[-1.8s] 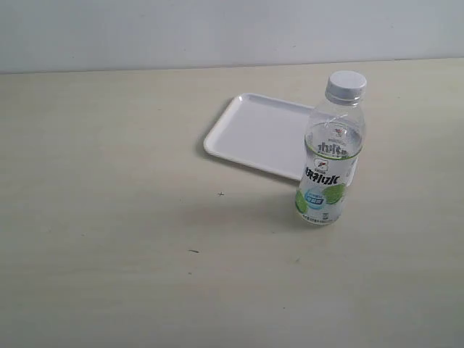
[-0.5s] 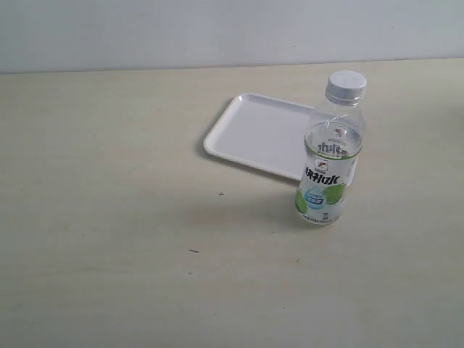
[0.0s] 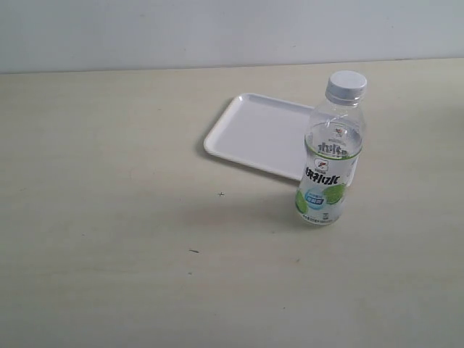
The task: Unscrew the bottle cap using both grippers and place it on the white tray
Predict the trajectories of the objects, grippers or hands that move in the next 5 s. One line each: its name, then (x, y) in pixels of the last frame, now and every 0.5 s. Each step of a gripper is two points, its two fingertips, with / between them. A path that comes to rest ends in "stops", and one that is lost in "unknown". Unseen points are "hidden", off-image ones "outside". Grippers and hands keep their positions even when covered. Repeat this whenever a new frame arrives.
robot's right gripper: outside outside (381, 205)/(381, 204) (336, 220)/(336, 219) (321, 218)/(370, 184) (300, 215)/(341, 176) (294, 194)/(335, 157) (292, 190)/(333, 155) (295, 181)/(339, 149) (289, 203)/(329, 169) (289, 203)/(329, 169)

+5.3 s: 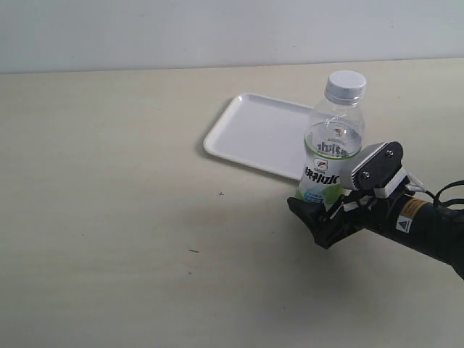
clear bottle with lime label: (331, 157) (331, 157) (334, 153) (331, 155) (329, 155) (328, 154) (326, 155) (322, 157) (319, 160) (315, 162) (312, 163)
white bottle cap: (346, 85) (346, 85) (350, 84) (347, 85) (345, 85) (344, 83) (340, 85) (335, 87) (329, 93) (324, 98) (317, 103)
robot's left gripper: outside outside outside outside outside outside outside outside (205, 12)/(205, 13) (248, 32)/(257, 52) (288, 40)/(300, 82)
robot's right gripper: (290, 203)/(330, 169) (291, 201)/(332, 168) (294, 199)/(324, 173) (292, 202)/(321, 175) (288, 202)/(316, 173) (288, 202)/(316, 173) (288, 202)/(316, 173) (284, 202)/(310, 172) (284, 212)/(308, 178) stops

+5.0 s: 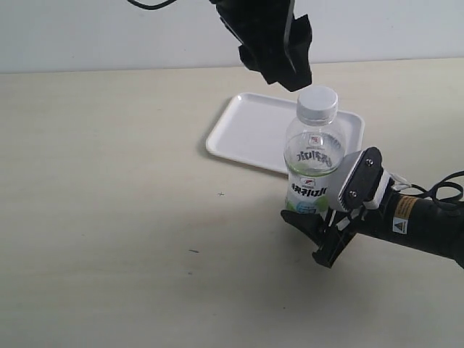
robot's left gripper: (288, 40)/(300, 82) (312, 50)/(321, 97) (311, 87)/(318, 131) (308, 92)/(316, 126) (297, 97)/(326, 119) (300, 99)/(342, 113) (272, 53)/(318, 92) (312, 42)/(301, 108) (313, 74)/(301, 135) (312, 86)/(303, 126) (315, 89)/(308, 128)

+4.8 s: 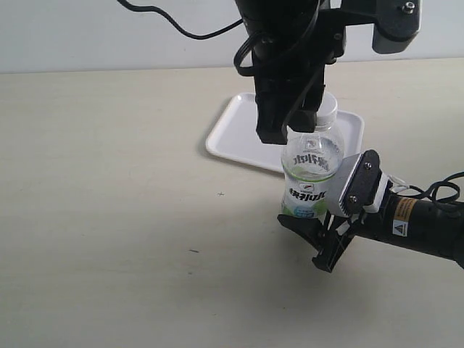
white bottle cap: (317, 109) (318, 109) (314, 109) (308, 101) stops
robot's left gripper: (315, 89)/(307, 128) (309, 90)/(314, 127) (298, 96)/(326, 123) (292, 90)/(321, 115) (289, 86)/(317, 111) (291, 93)/(319, 118) (292, 93)/(319, 118) (289, 90)/(323, 121) (292, 92)/(319, 117) (293, 88)/(320, 113) (292, 91)/(321, 118)

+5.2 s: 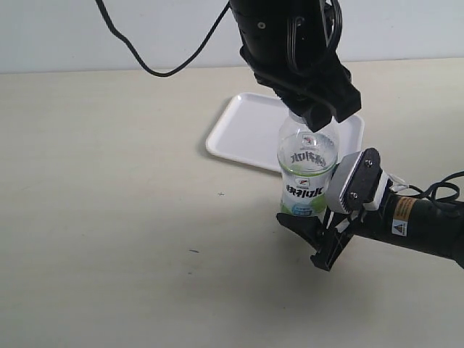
white bottle cap: (308, 104) (308, 104) (309, 102) (308, 103) (307, 105) (307, 106) (307, 106) (307, 106) (308, 104) (308, 103) (305, 93)
robot's left gripper: (290, 90)/(323, 122) (290, 90)/(323, 122) (285, 61)/(307, 103) (297, 49)/(293, 103) (315, 57)/(301, 114) (317, 80)/(306, 134) (308, 76)/(300, 130) (306, 84)/(302, 121) (299, 86)/(310, 120) (291, 91)/(321, 114) (286, 83)/(319, 104)

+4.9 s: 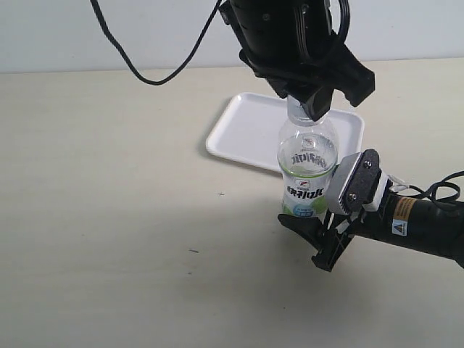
clear bottle with lime label: (307, 162) (307, 161) (308, 159) (309, 159) (309, 159) (309, 158) (309, 158) (310, 156) (311, 153) stops
white bottle cap: (307, 101) (294, 60) (256, 16) (234, 102) (251, 128) (264, 127) (258, 128) (254, 127) (250, 127) stops
robot's left gripper: (290, 89)/(322, 110) (276, 45)/(306, 71) (244, 8)/(256, 36) (236, 91)/(234, 116) (256, 116)/(249, 140) (269, 116)/(263, 140) (262, 116)/(257, 140) (253, 114)/(249, 138) stops
robot's right gripper: (280, 218)/(301, 180) (280, 218)/(301, 180) (280, 218)/(302, 180) (280, 217)/(302, 180) (280, 217)/(302, 180) (280, 217)/(302, 181) (280, 217)/(302, 180) (279, 216)/(301, 180) (281, 213)/(304, 179) (286, 208)/(311, 178) (285, 207)/(312, 179)

